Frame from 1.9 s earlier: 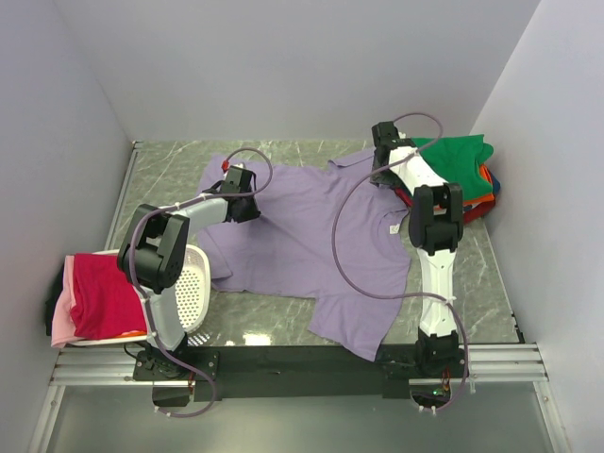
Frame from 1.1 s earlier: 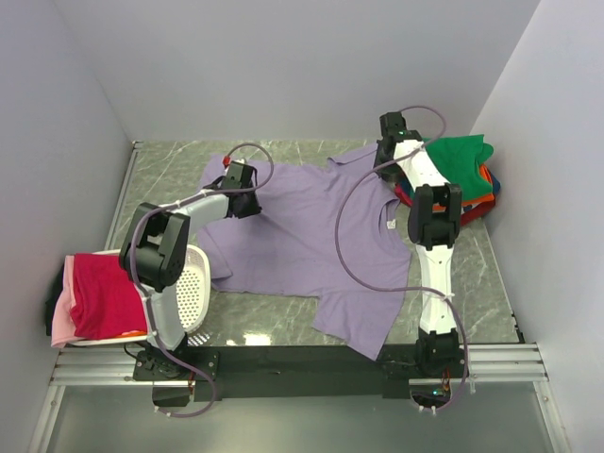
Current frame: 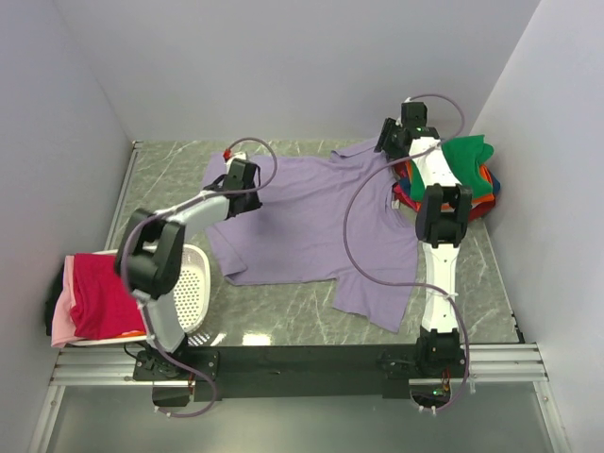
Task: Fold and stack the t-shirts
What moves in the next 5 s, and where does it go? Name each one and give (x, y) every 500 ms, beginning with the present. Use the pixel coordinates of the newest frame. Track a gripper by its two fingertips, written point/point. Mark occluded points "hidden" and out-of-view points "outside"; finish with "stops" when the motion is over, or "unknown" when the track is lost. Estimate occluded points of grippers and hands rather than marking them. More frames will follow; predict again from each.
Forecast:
robot's left gripper: (250, 205)/(256, 203) (233, 240)/(239, 240) (239, 259)/(245, 259) (242, 265)/(249, 265) (239, 267)/(246, 267) (237, 269)/(244, 269) (239, 269)/(246, 269) (241, 269)/(241, 269) (238, 253)/(238, 253) (224, 237)/(224, 237) (224, 235)/(224, 235)
robot's right gripper: (375, 151)/(389, 156) (376, 145)/(394, 151) (386, 146)/(406, 153) (389, 163)/(409, 169) (389, 163)/(410, 170) (390, 165)/(410, 171) (390, 166)/(410, 172) (388, 168)/(409, 174) (370, 208)/(391, 211) (377, 264)/(398, 269) (370, 312)/(390, 319)

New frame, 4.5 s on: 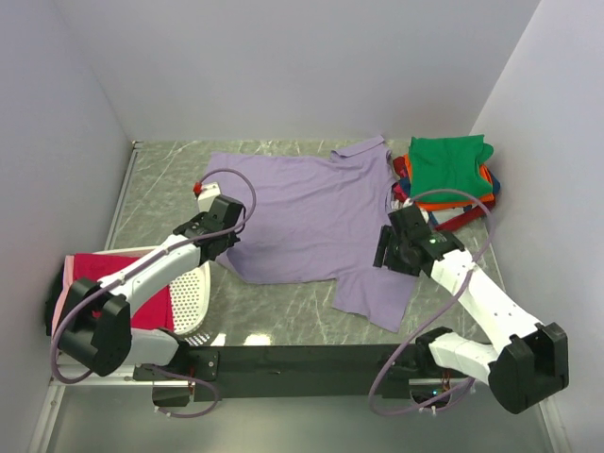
purple t-shirt: (315, 225) (315, 225) (315, 225) (315, 225) (315, 225) (315, 225) (315, 225) (315, 225) (315, 223) (313, 220) (310, 211)
robot's left gripper: (224, 237)/(224, 237) (224, 235)/(224, 235) (226, 235)/(226, 235) (230, 232)/(230, 232) (230, 233)/(230, 233) (231, 232)/(231, 232) (231, 232)/(231, 232) (231, 232)/(231, 232) (229, 232)/(229, 232) (216, 230)/(216, 230) (208, 223)/(208, 223)
robot's right gripper: (377, 264)/(398, 270) (370, 312)/(390, 319) (375, 320)/(393, 329) (381, 321)/(399, 331) (377, 328)/(394, 338) (378, 321)/(395, 331) (378, 325)/(396, 335) (380, 327)/(383, 329) (382, 317)/(382, 317) (377, 282)/(377, 282) (377, 235)/(377, 235)

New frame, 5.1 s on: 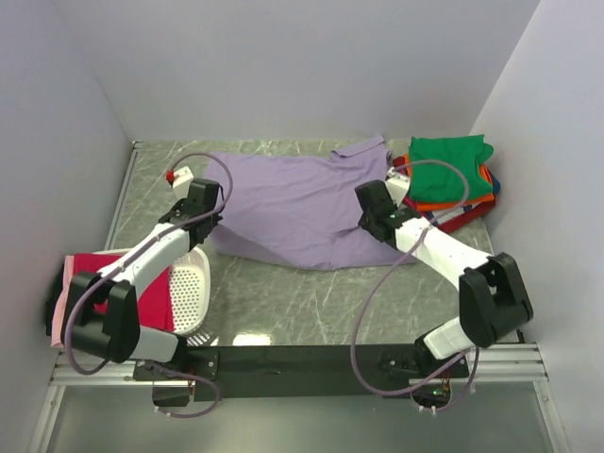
robot's left gripper: (205, 218)/(205, 218) (200, 202)/(200, 202) (196, 204)/(196, 204) (193, 205)/(193, 205) (195, 201)/(195, 201) (193, 194)/(199, 191) (187, 193)/(197, 188) (190, 208)/(199, 203) (189, 212)/(198, 207) (199, 222)/(206, 217) (220, 219)/(227, 216)
robot's right gripper: (372, 220)/(372, 220) (367, 191)/(367, 191) (366, 184)/(366, 184) (369, 179)/(369, 179) (369, 180)/(369, 180) (373, 171)/(378, 173) (364, 165)/(377, 170) (320, 199)/(331, 201) (276, 220)/(286, 220) (289, 222)/(299, 222) (301, 216)/(311, 217)

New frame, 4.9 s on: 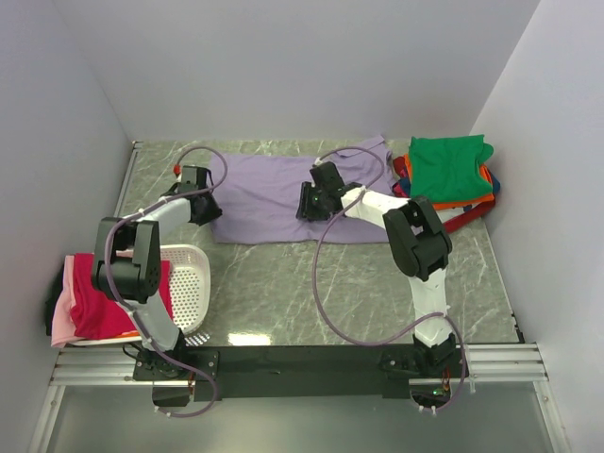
robot's left gripper: (211, 219)/(218, 216) (244, 214)/(251, 211) (217, 210)/(224, 207) (207, 224)/(215, 221) (222, 230)/(224, 230) (249, 237)/(253, 236) (243, 222)/(252, 220) (215, 220)/(223, 217) (216, 229)/(224, 226) (219, 229)/(223, 227) (212, 233)/(212, 233)

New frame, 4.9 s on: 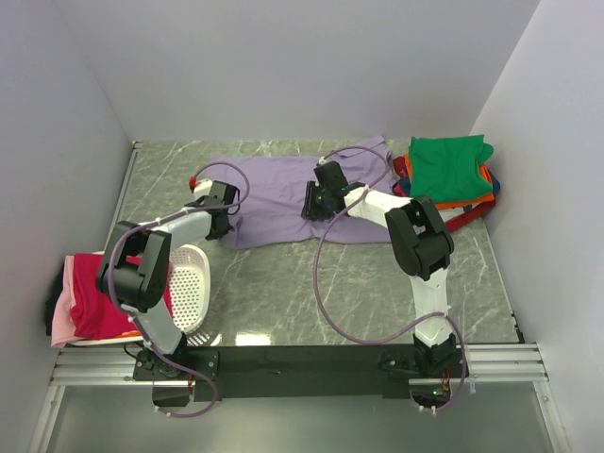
robot's left gripper: (214, 233)/(215, 232) (204, 236)/(204, 236) (203, 231)/(209, 228) (224, 226)/(231, 223) (227, 226)/(227, 226) (209, 221)/(209, 221) (204, 228)/(206, 228) (199, 228)/(204, 225) (210, 234)/(216, 230) (210, 218)/(210, 218) (203, 230)/(203, 230)

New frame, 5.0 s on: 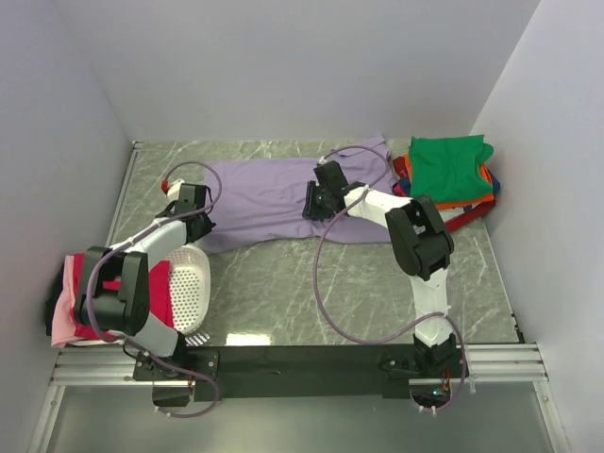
robot's left gripper: (203, 230)/(203, 230) (195, 224)/(200, 221) (232, 230)/(238, 227) (221, 229)/(226, 226) (212, 234)/(218, 231) (203, 233)/(208, 229) (203, 227)/(209, 224) (211, 233)/(216, 230) (202, 233)/(207, 230) (198, 212)/(204, 208) (196, 165)/(202, 161)
robot's right gripper: (305, 215)/(312, 216) (308, 215)/(320, 216) (321, 204)/(335, 205) (351, 223)/(366, 226) (355, 232)/(370, 235) (352, 238)/(366, 240) (346, 248)/(360, 249) (348, 252)/(362, 254) (351, 254)/(365, 256) (344, 192)/(360, 194) (359, 150)/(372, 154)

